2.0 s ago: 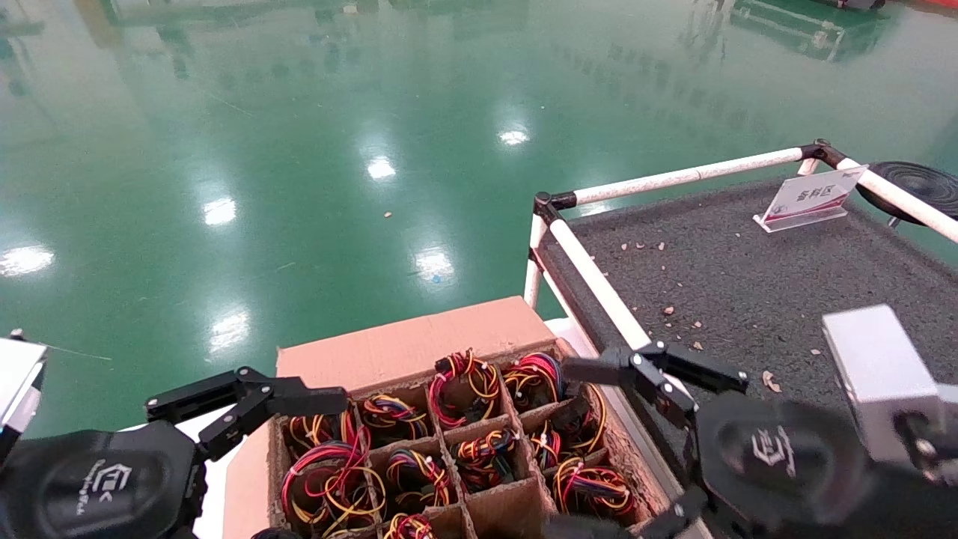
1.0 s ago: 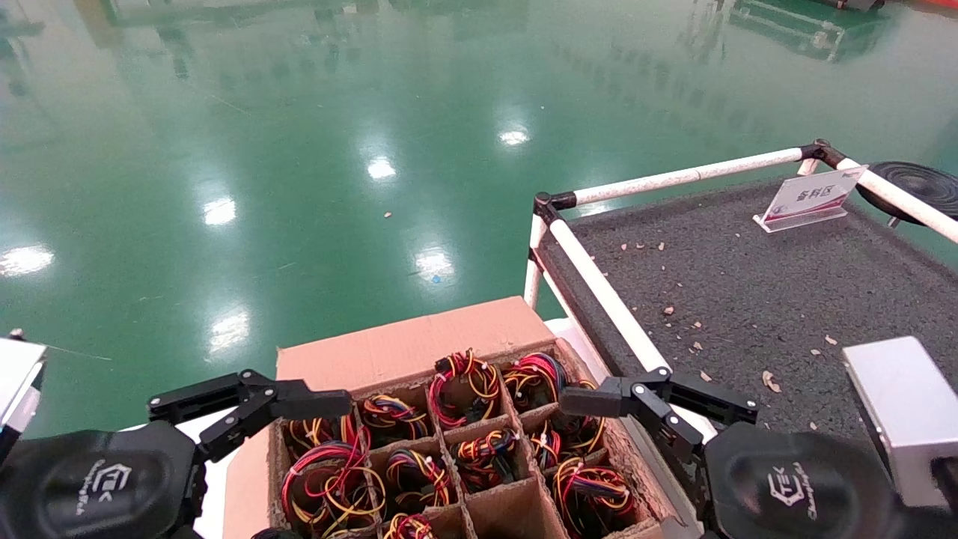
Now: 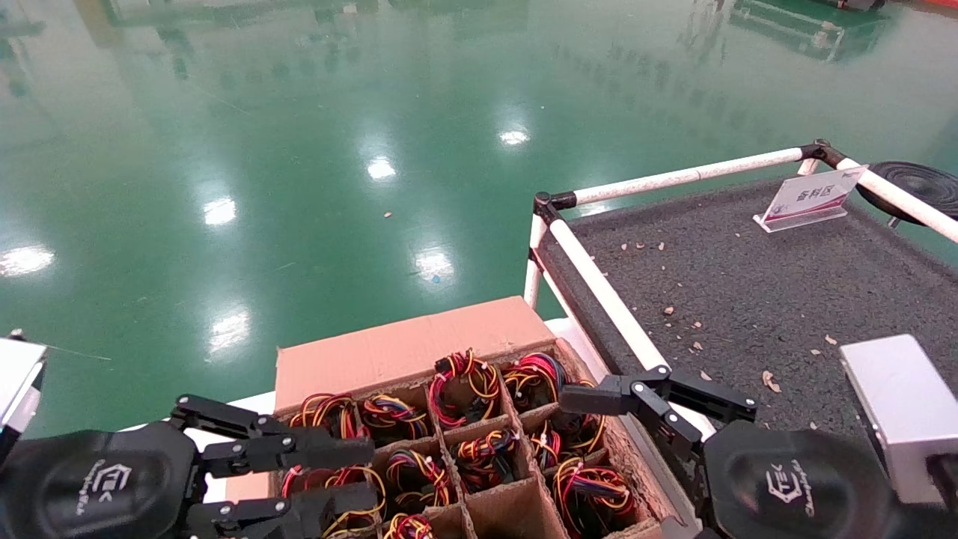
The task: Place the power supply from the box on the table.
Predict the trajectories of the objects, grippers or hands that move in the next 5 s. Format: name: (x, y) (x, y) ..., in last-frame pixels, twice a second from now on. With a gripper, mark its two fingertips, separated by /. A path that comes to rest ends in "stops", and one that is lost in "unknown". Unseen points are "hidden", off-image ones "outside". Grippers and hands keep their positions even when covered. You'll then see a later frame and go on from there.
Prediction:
grey power supply with coloured cables: (590, 506) (590, 506) (590, 506) (590, 506) (590, 506) (590, 506) (590, 506) (590, 506) (590, 506) (585, 498) (579, 487)
robot's left gripper: (290, 503)/(294, 454) (295, 483)/(296, 471) (295, 481)/(296, 473) (295, 483)/(296, 471) (289, 506)/(293, 452) outside/(283, 427) outside/(274, 416) stops
robot's right gripper: outside/(561, 439) outside/(561, 438) outside/(561, 438) outside/(567, 440) outside/(606, 464) outside/(601, 472) outside/(589, 460) outside/(594, 469) (593, 529)/(591, 478) (579, 509)/(579, 490) (568, 455)/(568, 449)

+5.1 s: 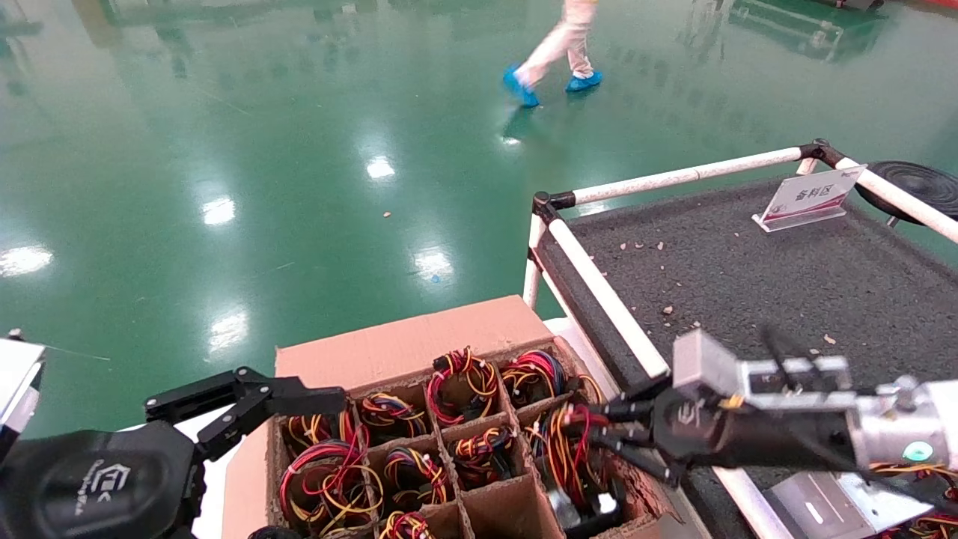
grey power supply with coloured cables: (578, 485) (570, 410) (588, 240) (744, 216) (733, 254) (722, 292) (748, 329) (782, 367) (797, 390) (810, 407) (813, 409)
robot's right gripper: (567, 435)/(568, 430) (581, 305)/(582, 300) (665, 161)/(667, 156) (747, 156)/(751, 152) (760, 192)/(763, 189) (770, 217)/(773, 214) (812, 250)/(815, 246) (848, 289)/(851, 285) (864, 323)/(866, 319) (871, 367)/(873, 363) (880, 384)/(882, 379)

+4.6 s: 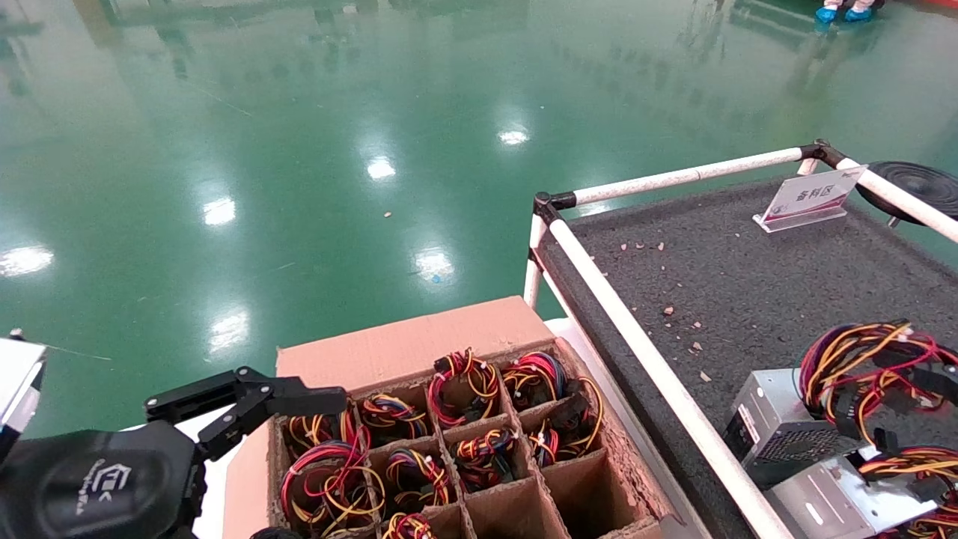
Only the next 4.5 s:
robot's right gripper: (873, 373)/(876, 369) (880, 384)/(883, 379) (876, 388)/(885, 371) (864, 375)/(887, 333) (851, 347)/(881, 287) (787, 355)/(810, 285) (704, 400)/(717, 318) (638, 461)/(644, 361) outside/(584, 413) outside/(557, 446)

